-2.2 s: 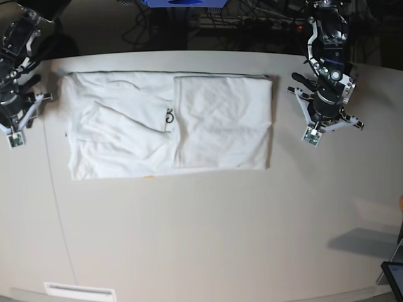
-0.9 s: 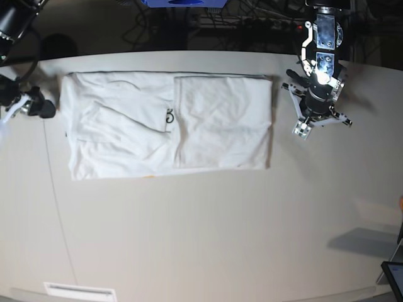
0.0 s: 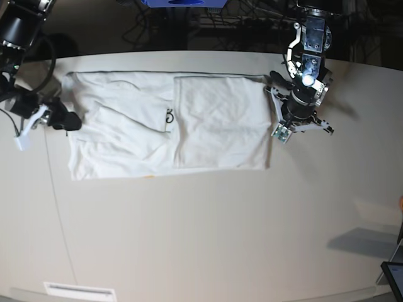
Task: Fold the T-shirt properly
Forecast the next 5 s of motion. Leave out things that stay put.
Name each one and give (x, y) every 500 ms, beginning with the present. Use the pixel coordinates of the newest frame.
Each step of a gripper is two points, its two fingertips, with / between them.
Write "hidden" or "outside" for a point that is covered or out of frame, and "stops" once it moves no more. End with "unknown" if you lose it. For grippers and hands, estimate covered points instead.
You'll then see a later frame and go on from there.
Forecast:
white T-shirt: (166, 124) (167, 123) (168, 123) (163, 125) (149, 130) (135, 136) (132, 138) (131, 138) (137, 138) (145, 138) (151, 138)
robot's left gripper: (283, 120)/(283, 120) (279, 120)/(279, 120) (272, 122)/(272, 121) (261, 123)/(261, 122) (229, 123)/(229, 123) (213, 134)/(213, 134) (199, 135)/(199, 135) (194, 138)/(194, 137) (191, 139)/(191, 138) (191, 139)/(191, 139) (222, 143)/(222, 143)
robot's right gripper: (78, 126)/(68, 124) (96, 125)/(86, 125) (99, 121)/(94, 121) (89, 120)/(88, 120) (68, 129)/(67, 129) (55, 150)/(53, 149) (63, 157)/(61, 156) (84, 152)/(82, 152) (105, 150)/(103, 150) (127, 146)/(125, 146) (144, 140)/(141, 140)

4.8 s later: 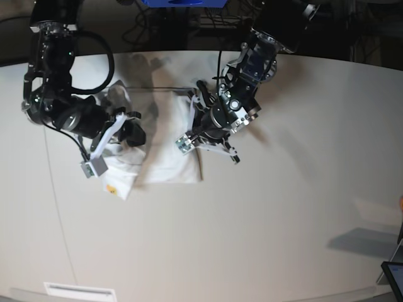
white T-shirt: (150, 138) (152, 138) (161, 137) (161, 134) (171, 126) (174, 124) stops
robot's left gripper: (199, 137)/(199, 136) (258, 131)/(258, 131) (276, 121)/(276, 121) (280, 117)/(280, 117) (280, 117)/(280, 117) (286, 119)/(286, 119) (334, 121)/(333, 121) (346, 106)/(346, 106) stops
robot's right gripper: (141, 141)/(138, 142) (154, 140)/(151, 141) (185, 137)/(182, 136) (187, 129)/(184, 129) (203, 118)/(200, 118) (212, 113)/(196, 116) (218, 122)/(198, 125) (134, 146)/(134, 146) (155, 128)/(154, 128) (178, 139)/(178, 139) (204, 138)/(203, 138)

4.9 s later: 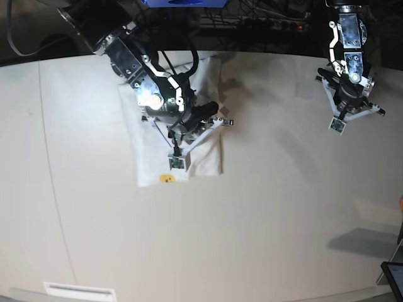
white T-shirt: (175, 123) (175, 123) (175, 123) (175, 123) (176, 123) (177, 123) (179, 123) (180, 123) (180, 123) (182, 122) (184, 121)
robot's left gripper: (344, 105)/(344, 105) (344, 105)/(344, 105) (344, 103)/(343, 103) (344, 103)/(344, 103) (344, 103)/(344, 102) (344, 103)/(344, 103) (344, 103)/(344, 103) (344, 103)/(344, 103) (344, 104)/(343, 103) (344, 105)/(344, 105) (332, 112)/(332, 112)
robot's right gripper: (198, 136)/(197, 136) (231, 139)/(230, 139) (189, 157)/(189, 157) (155, 138)/(155, 138) (182, 133)/(182, 133) (198, 141)/(197, 141) (215, 144)/(214, 144) (222, 157)/(222, 157) (197, 136)/(196, 136) (215, 98)/(215, 99) (229, 90)/(229, 90)

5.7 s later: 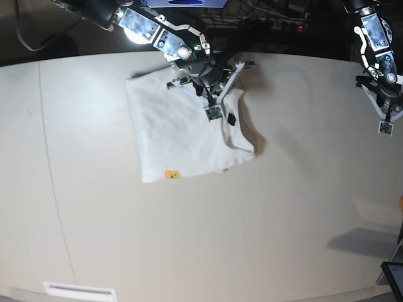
white T-shirt: (188, 119) (188, 119) (189, 119) (190, 118) (190, 118) (190, 118) (190, 118) (190, 118) (186, 149) (162, 177) (150, 174)
robot's left gripper: (388, 103)/(388, 103) (393, 78)/(393, 78) (385, 76)/(385, 76) (381, 76)/(381, 76) (339, 93)/(339, 93) (313, 115)/(313, 115) (304, 114)/(304, 114) (315, 107)/(315, 107) (334, 99)/(334, 99) (336, 96)/(336, 95) (310, 127)/(310, 126)
robot's right gripper: (222, 94)/(222, 94) (230, 129)/(229, 129) (232, 127)/(232, 127) (242, 112)/(242, 112) (202, 124)/(202, 124) (180, 108)/(180, 108) (175, 119)/(175, 119) (177, 120)/(177, 120) (170, 154)/(170, 154) (146, 186)/(145, 186) (139, 175)/(139, 175)

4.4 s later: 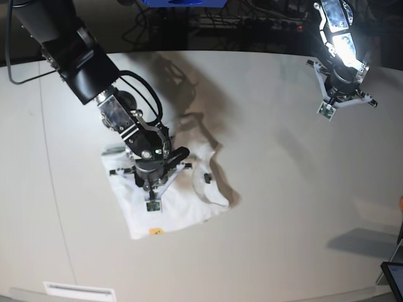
white T-shirt: (165, 177) (149, 175) (156, 171) (160, 168) (160, 169) (179, 157) (194, 152) (205, 151) (191, 152) (177, 154) (170, 153)
robot's left gripper: (335, 96)/(335, 96) (327, 118)/(327, 118) (278, 150)/(278, 150) (196, 142)/(196, 142) (180, 129)/(180, 129) (203, 118)/(203, 118) (265, 136)/(265, 136) (266, 166)/(266, 165) (241, 183)/(241, 183) (198, 196)/(198, 196) (198, 222)/(198, 222)
robot's right gripper: (152, 181)/(151, 181) (136, 178)/(136, 178) (158, 190)/(157, 190) (106, 193)/(105, 193) (81, 193)/(81, 193) (77, 184)/(76, 184) (79, 182)/(79, 182) (80, 176)/(79, 176) (79, 177)/(79, 177) (79, 177)/(79, 177) (82, 169)/(81, 169)

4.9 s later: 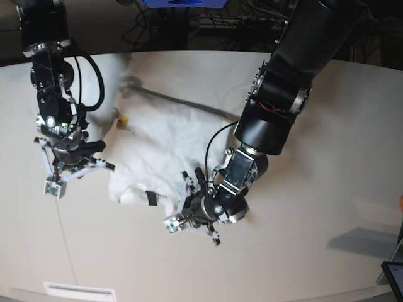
white T-shirt: (170, 154) (168, 153) (168, 153) (170, 151) (171, 150) (172, 150) (171, 148) (171, 148) (166, 150) (149, 154) (145, 155)
robot's left gripper: (186, 209)/(186, 209) (218, 188)/(217, 188) (209, 143)/(208, 142) (210, 126)/(210, 126) (217, 119)/(217, 119) (227, 126)/(227, 125) (262, 139)/(261, 139) (241, 130)/(241, 130) (219, 126)/(219, 125) (198, 123)/(198, 123) (194, 123)/(194, 123)
robot's right gripper: (80, 175)/(79, 175) (97, 152)/(97, 152) (129, 122)/(129, 122) (134, 120)/(134, 120) (128, 112)/(128, 112) (129, 113)/(129, 113) (91, 141)/(91, 141) (85, 129)/(85, 129) (85, 126)/(85, 126) (84, 124)/(83, 124) (66, 128)/(66, 128)

